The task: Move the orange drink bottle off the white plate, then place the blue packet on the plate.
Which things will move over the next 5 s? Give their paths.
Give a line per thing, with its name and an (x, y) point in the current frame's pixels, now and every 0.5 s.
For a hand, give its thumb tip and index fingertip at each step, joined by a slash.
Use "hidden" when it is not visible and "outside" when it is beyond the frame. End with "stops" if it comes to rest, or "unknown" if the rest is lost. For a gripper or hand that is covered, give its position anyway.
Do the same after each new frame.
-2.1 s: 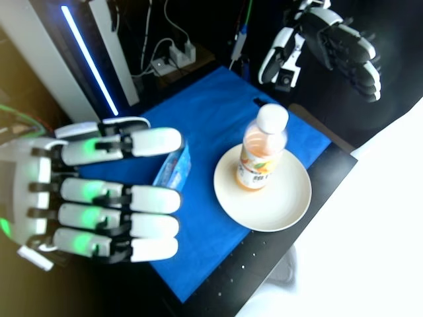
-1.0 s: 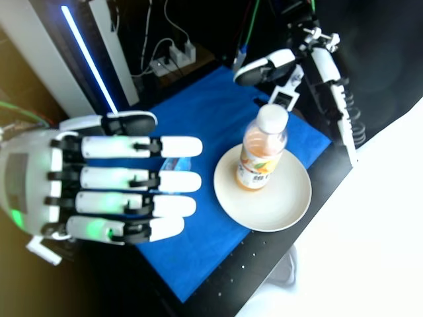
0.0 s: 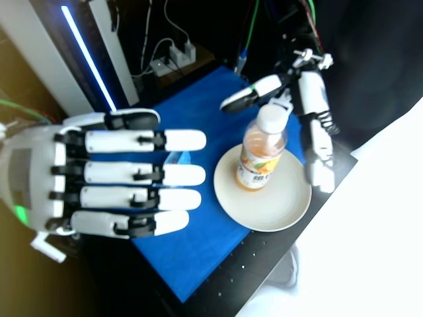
orange drink bottle: (261, 149) (260, 149) (259, 149) (254, 127) (246, 90) (240, 66) (236, 66) (235, 77) (237, 87) stops
left robot hand: (159, 120)/(205, 140) (158, 118)/(204, 137) (158, 117)/(203, 134) (158, 116)/(203, 133) (158, 114)/(203, 132) (158, 113)/(204, 132) (158, 113)/(204, 131) (158, 112)/(204, 129) stops
right robot hand: (221, 108)/(325, 190) (225, 121)/(297, 184) (229, 134)/(268, 178) (227, 117)/(251, 152) (220, 80)/(242, 112) (216, 55)/(233, 85) (214, 55)/(228, 86) (214, 65)/(228, 98) (217, 74)/(231, 108) (213, 69)/(237, 113) (210, 65)/(242, 117)

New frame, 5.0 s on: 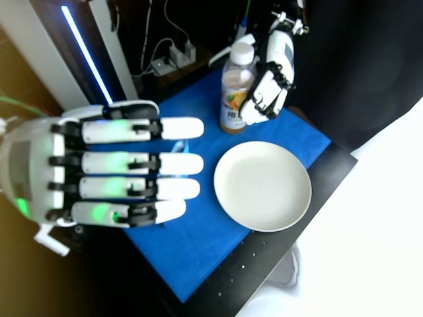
blue packet: (170, 182) (170, 182) (170, 182) (170, 182) (170, 182) (170, 182) (170, 182) (170, 182) (171, 180) (179, 168) (187, 156)
left robot hand: (158, 110)/(203, 127) (155, 106)/(200, 120) (155, 101)/(212, 111) (162, 106)/(235, 106) (161, 121)/(238, 125) (150, 135)/(226, 152) (150, 149)/(217, 172) (153, 169)/(201, 186) (159, 170)/(190, 180) (166, 158)/(200, 164) (174, 145)/(210, 148)
right robot hand: (210, 65)/(242, 117) (208, 46)/(258, 99) (225, 42)/(290, 83) (247, 41)/(335, 72) (254, 41)/(348, 72) (252, 39)/(350, 73) (254, 38)/(351, 71) (254, 39)/(352, 70) (254, 39)/(349, 72) (253, 38)/(349, 73) (251, 36)/(348, 74)

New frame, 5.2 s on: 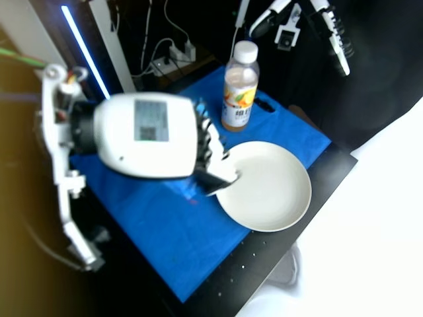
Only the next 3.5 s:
blue packet: (190, 151) (223, 147) (250, 145) (248, 158) (246, 170) (245, 173) stops
left robot hand: (177, 140)/(213, 142) (211, 137)/(245, 137) (238, 137)/(268, 139) (236, 151)/(266, 152) (233, 164)/(263, 166) (233, 158)/(274, 154) (233, 148)/(288, 134) (233, 137)/(301, 115)

